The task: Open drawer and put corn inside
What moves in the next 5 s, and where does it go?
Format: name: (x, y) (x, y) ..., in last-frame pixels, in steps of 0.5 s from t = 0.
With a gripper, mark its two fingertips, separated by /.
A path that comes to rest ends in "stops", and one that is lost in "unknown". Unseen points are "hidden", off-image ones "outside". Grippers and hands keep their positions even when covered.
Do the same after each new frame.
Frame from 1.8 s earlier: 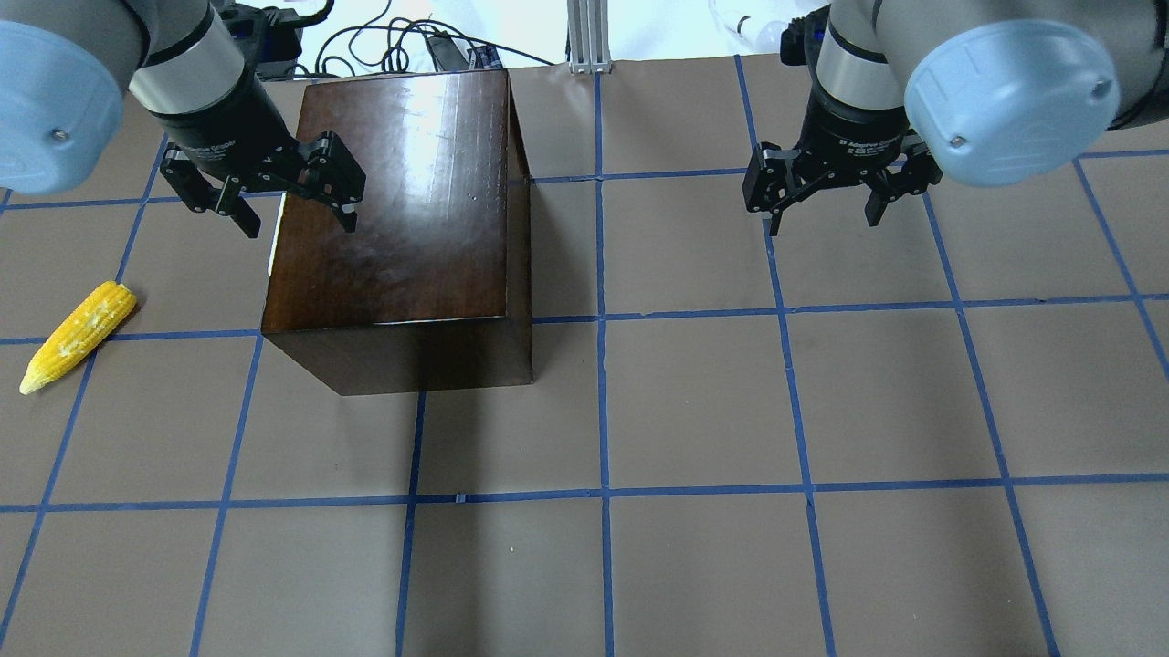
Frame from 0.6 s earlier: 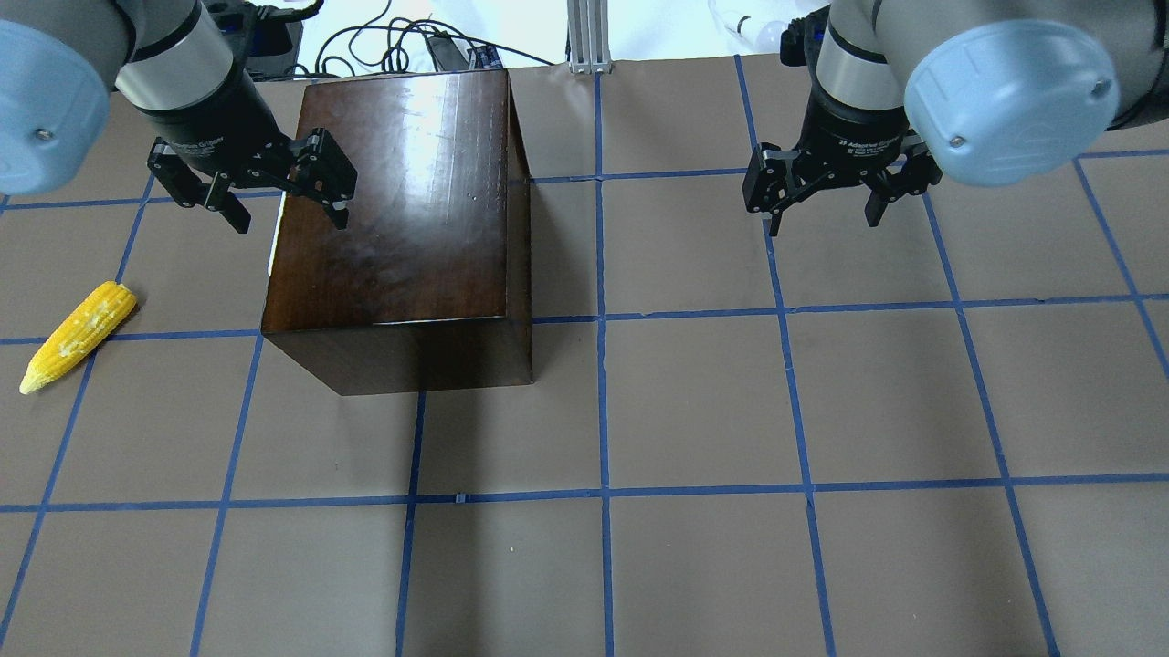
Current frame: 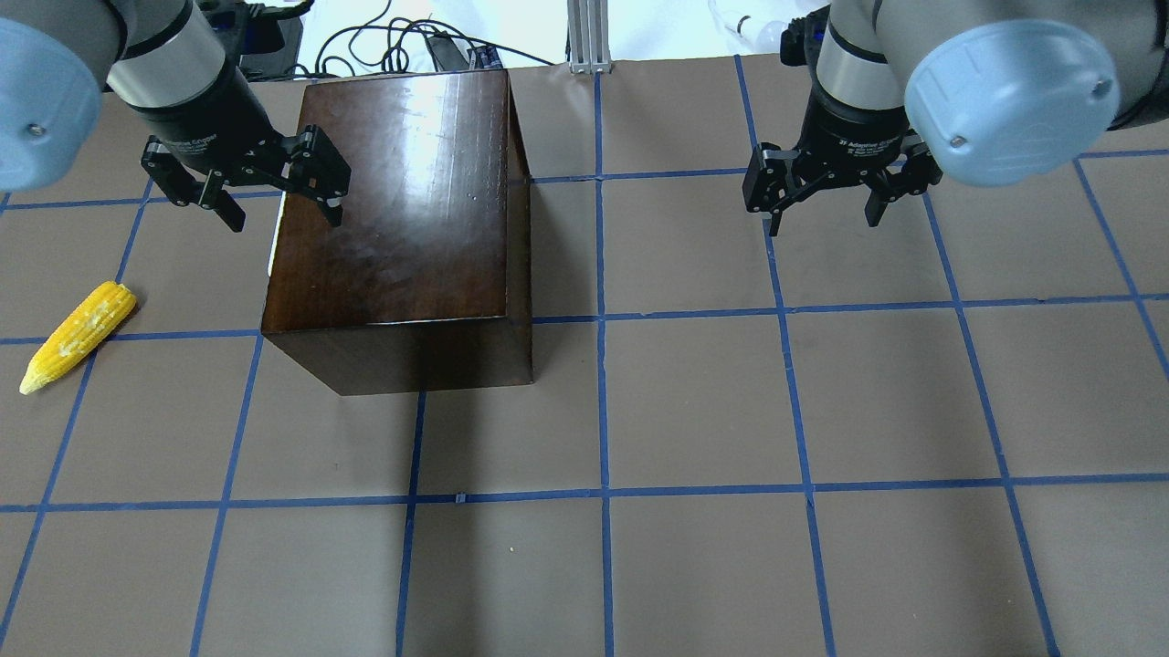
robot's left gripper: (246, 224)/(336, 219) (208, 217)/(296, 207) (109, 207)/(193, 200) (103, 208)/(177, 205) (166, 216)/(227, 209) (207, 221)/(260, 211) (231, 226)/(280, 214) (248, 229)/(294, 215) (255, 238)/(300, 224) (244, 241)/(291, 229) (230, 240)/(277, 229)

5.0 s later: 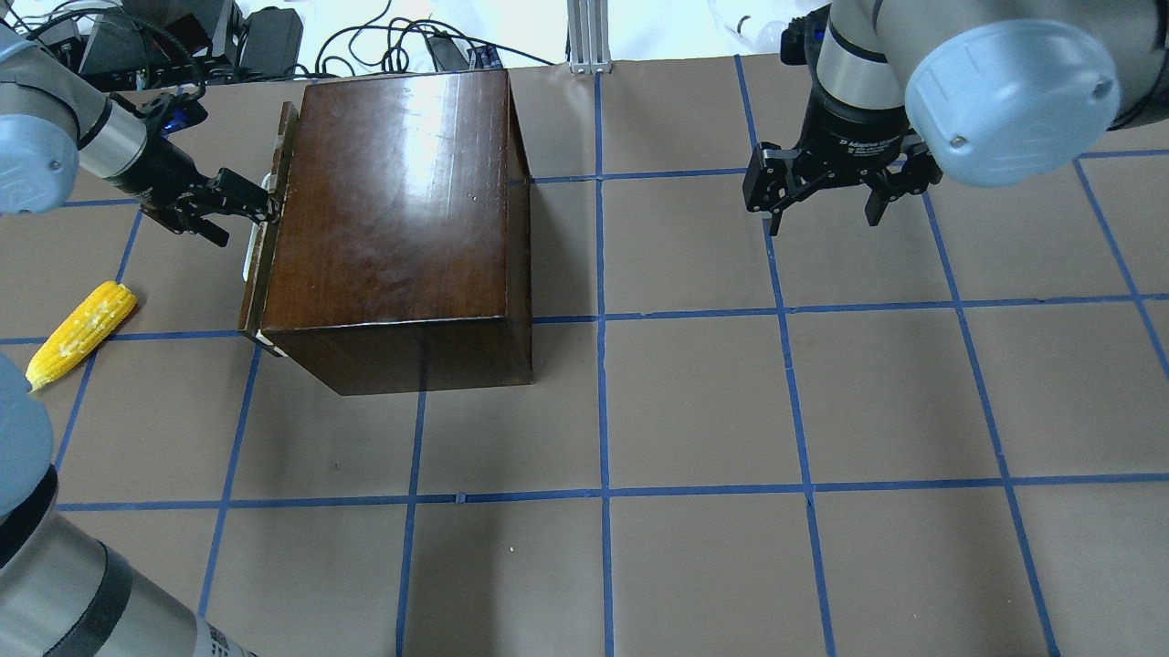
wooden drawer with dark front: (334, 235) (321, 237) (297, 239) (287, 239) (276, 240) (262, 241) (248, 242) stops
robot's left gripper: (229, 240)/(276, 229) (211, 243)/(257, 230) (190, 243)/(236, 232) (175, 240)/(222, 232) (157, 244)/(202, 237) (141, 244)/(186, 239) (107, 234)/(155, 231) (37, 227)/(87, 234) (21, 254)/(65, 278) (49, 293)/(86, 321) (68, 310)/(102, 338)

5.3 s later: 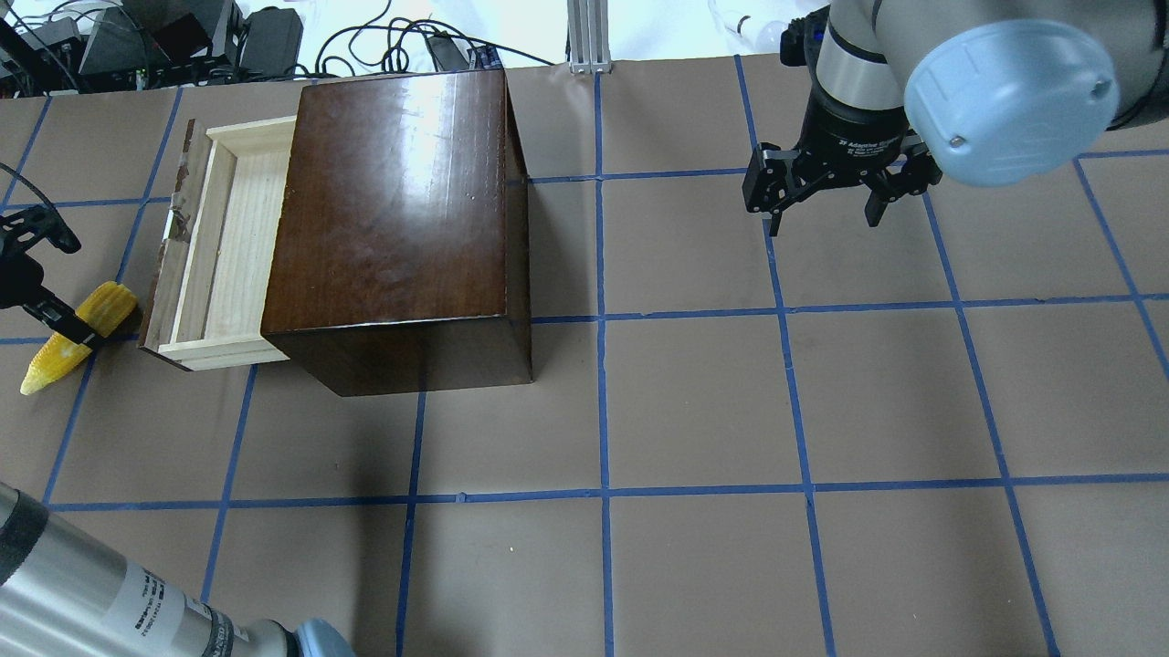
yellow corn cob: (79, 336) (69, 334) (49, 265) (47, 198) (129, 186) (216, 194) (230, 213) (231, 234) stops
robot's left gripper: (76, 324)/(101, 344) (60, 318)/(76, 331) (17, 254)/(37, 266) (52, 190)/(69, 193) (168, 179)/(187, 176) (216, 197)/(234, 192) (223, 206)/(249, 200) (188, 193)/(251, 178) (153, 162)/(226, 151) (233, 151)/(317, 147) (289, 204)/(375, 200)

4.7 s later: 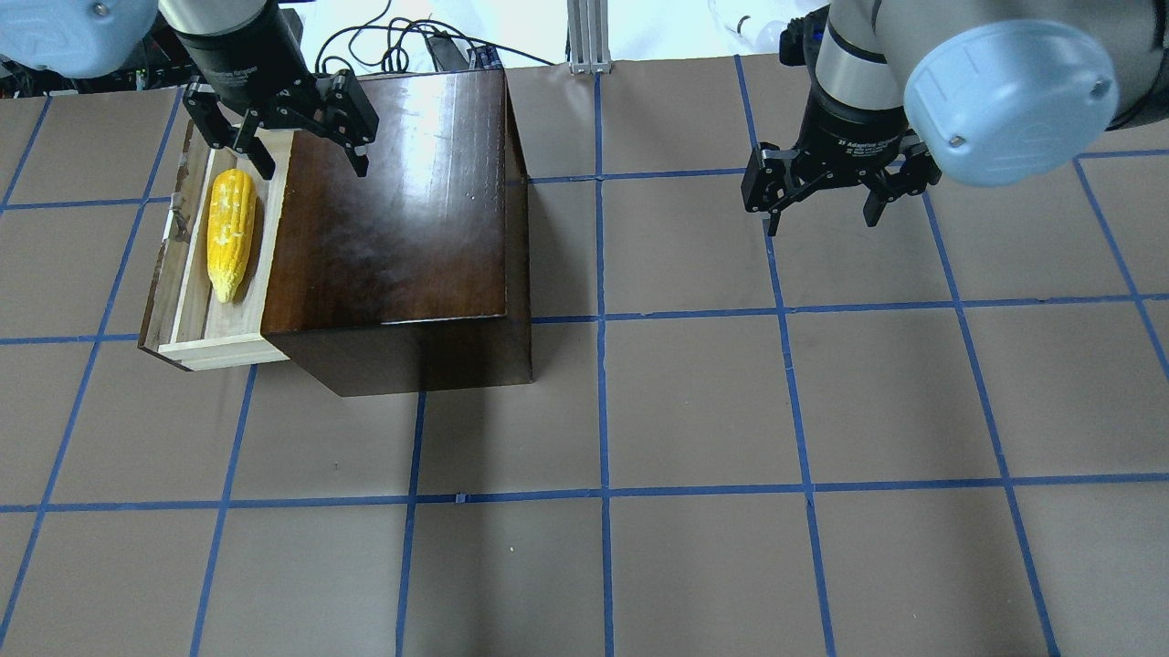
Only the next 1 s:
robot's left gripper: (275, 174)/(361, 170) (290, 223)/(377, 219) (285, 232)/(372, 227)

